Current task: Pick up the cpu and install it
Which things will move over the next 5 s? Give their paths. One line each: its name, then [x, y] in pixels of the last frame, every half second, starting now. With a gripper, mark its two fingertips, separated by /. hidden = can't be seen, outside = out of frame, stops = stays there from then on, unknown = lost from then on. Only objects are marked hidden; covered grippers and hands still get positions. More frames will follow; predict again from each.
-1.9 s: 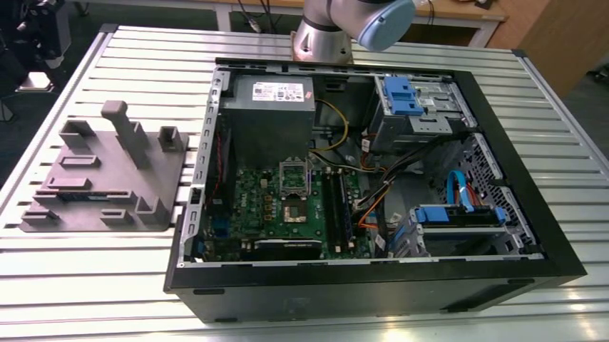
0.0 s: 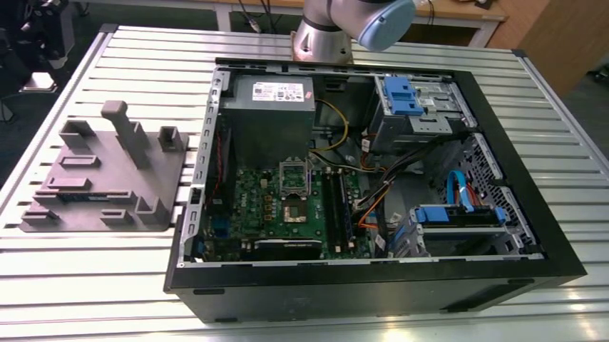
square silver CPU: [38, 82] [42, 82] [46, 82] [48, 82] [51, 82] [53, 82] [55, 83] [57, 83] [59, 83] stops
gripper: [65, 94]/[33, 94] [69, 94]/[37, 94] [74, 94]/[42, 94] [77, 94]/[45, 94] [77, 94]/[46, 94] [79, 94]/[47, 94] [80, 94]/[48, 94] [81, 94]/[49, 94] [82, 94]/[50, 94] [85, 94]/[53, 94] [88, 94]/[56, 94]

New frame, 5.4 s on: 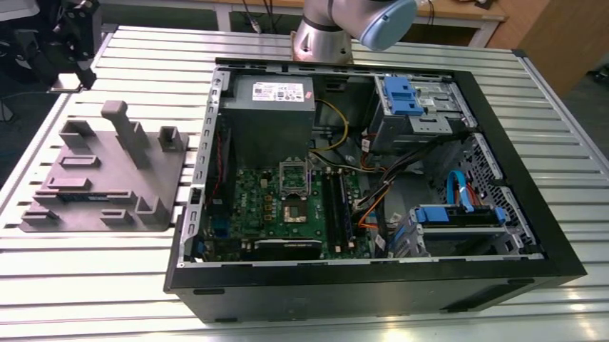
square silver CPU: [67, 83] [71, 83] [71, 83] [73, 83] [74, 83] [75, 83] [76, 83] [78, 83] stops
gripper: [90, 94]/[58, 94] [94, 94]/[62, 94] [95, 94]/[63, 94] [96, 94]/[64, 94] [97, 94]/[65, 94] [98, 94]/[66, 94] [99, 94]/[67, 94] [100, 94]/[68, 94] stops

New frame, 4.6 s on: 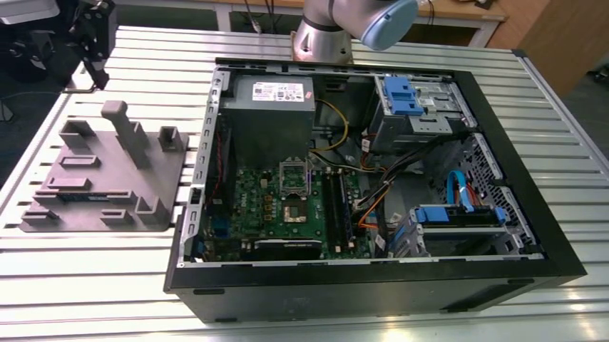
square silver CPU: [81, 84] [82, 84] [83, 84] [84, 84] [86, 84] [87, 84] [89, 84] [90, 84] stops
gripper: [103, 94]/[71, 94] [105, 94]/[73, 94] [107, 94]/[75, 94] [107, 94]/[76, 94] [108, 94]/[77, 94] [110, 94]/[78, 94] [112, 94]/[80, 94] [113, 94]/[81, 94] stops

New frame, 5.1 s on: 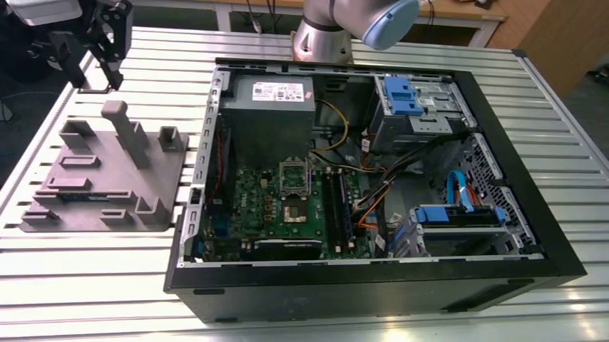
square silver CPU: [94, 84] [96, 84] [99, 84] [102, 85] [102, 85] [105, 85] [114, 85] [118, 85] [120, 85] stops
gripper: [117, 94]/[86, 94] [119, 94]/[87, 94] [121, 94]/[90, 94] [124, 94]/[93, 94] [124, 94]/[93, 94] [136, 94]/[105, 94] [137, 94]/[106, 94] [138, 94]/[107, 94] [140, 94]/[109, 94] [142, 94]/[111, 94] [147, 94]/[116, 94]

